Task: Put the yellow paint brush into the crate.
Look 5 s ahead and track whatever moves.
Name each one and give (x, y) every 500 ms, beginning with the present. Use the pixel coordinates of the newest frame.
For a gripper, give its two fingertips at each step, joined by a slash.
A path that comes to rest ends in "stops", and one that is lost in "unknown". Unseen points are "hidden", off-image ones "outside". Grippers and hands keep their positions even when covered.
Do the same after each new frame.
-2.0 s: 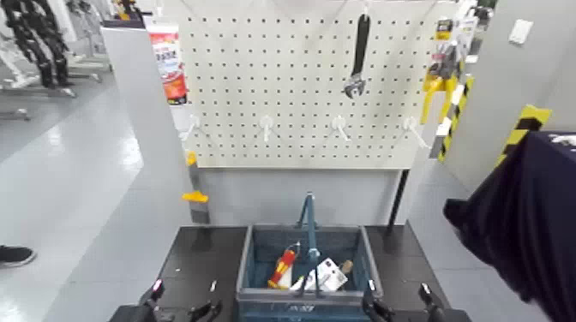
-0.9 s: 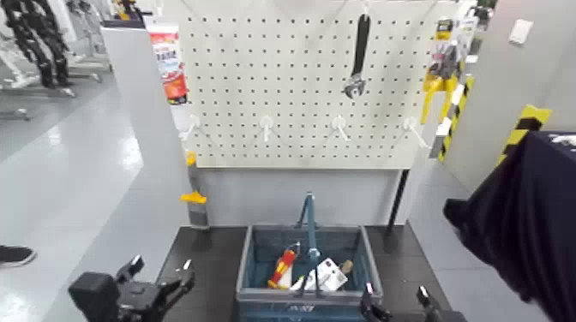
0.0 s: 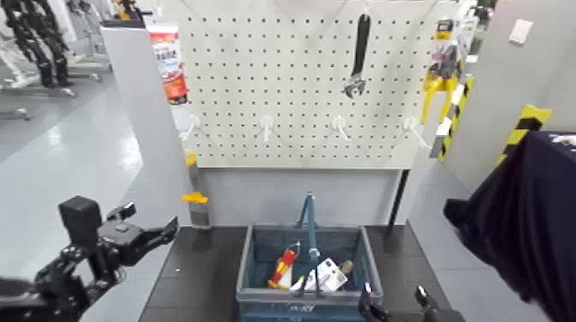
yellow paint brush: (195, 192) (195, 192) (196, 191) (196, 191) (196, 191) (198, 192) (200, 193) (202, 193) (203, 190) (204, 185) (204, 180)
robot's left gripper: (134, 209)/(176, 221) (145, 194)/(183, 209) (152, 185)/(186, 200) (161, 173)/(193, 189) (179, 167)/(208, 185) (185, 167)/(212, 184) (198, 167)/(213, 175) (207, 168)/(209, 169) (207, 168)/(209, 169) (208, 163)/(210, 164) (208, 154)/(210, 156)

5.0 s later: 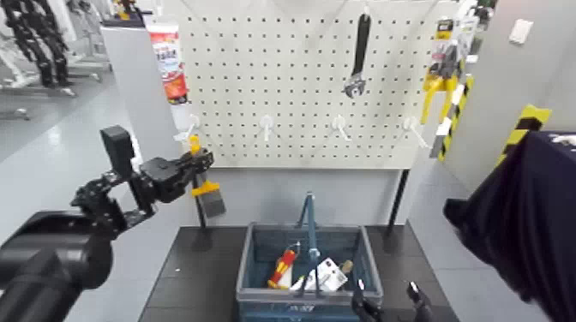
yellow paint brush: (204, 180) (215, 177) (233, 190) (256, 215) (266, 238) (276, 251) (280, 258) (272, 261) stops
robot's left gripper: (208, 154)/(210, 156) (214, 147)/(216, 148) (229, 155)/(231, 155) (247, 185)/(249, 185) (259, 209)/(261, 209) (273, 218)/(275, 218) (271, 217)/(288, 214) (245, 199)/(276, 199) (222, 190)/(262, 195) (198, 216)/(247, 222) (187, 255)/(239, 260)

